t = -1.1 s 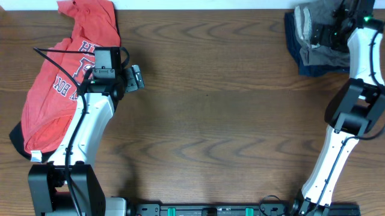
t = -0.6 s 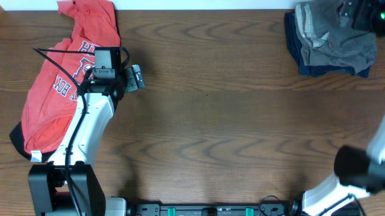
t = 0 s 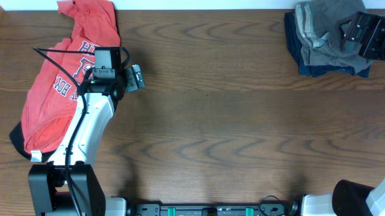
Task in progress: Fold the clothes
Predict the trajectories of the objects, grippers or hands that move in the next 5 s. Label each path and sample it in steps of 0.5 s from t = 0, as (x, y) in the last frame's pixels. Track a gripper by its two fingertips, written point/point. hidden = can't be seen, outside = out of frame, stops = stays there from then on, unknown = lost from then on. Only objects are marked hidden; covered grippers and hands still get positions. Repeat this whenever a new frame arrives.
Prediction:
robot's left gripper: (108, 82)/(136, 75) (108, 82)/(136, 75) (108, 82)/(136, 75) (108, 82)/(136, 75) (108, 82)/(136, 75) (108, 82)/(136, 75) (108, 82)/(136, 75) (104, 79)/(133, 72) (88, 82)/(121, 73) (94, 117)/(125, 110) (93, 121)/(124, 115)
robot's right gripper: (337, 25)/(378, 31) (343, 25)/outside (303, 91)/(342, 90) (280, 121)/(313, 117) (281, 122)/(313, 121) (284, 119)/(317, 120) stops

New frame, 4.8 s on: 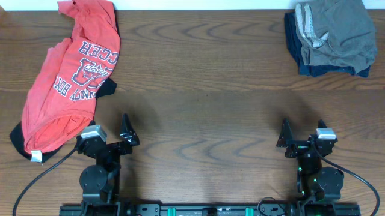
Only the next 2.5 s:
robot's left gripper: (94, 121)/(125, 114) (89, 118)/(121, 112) (94, 119)/(124, 113) (101, 124)/(131, 119) stops

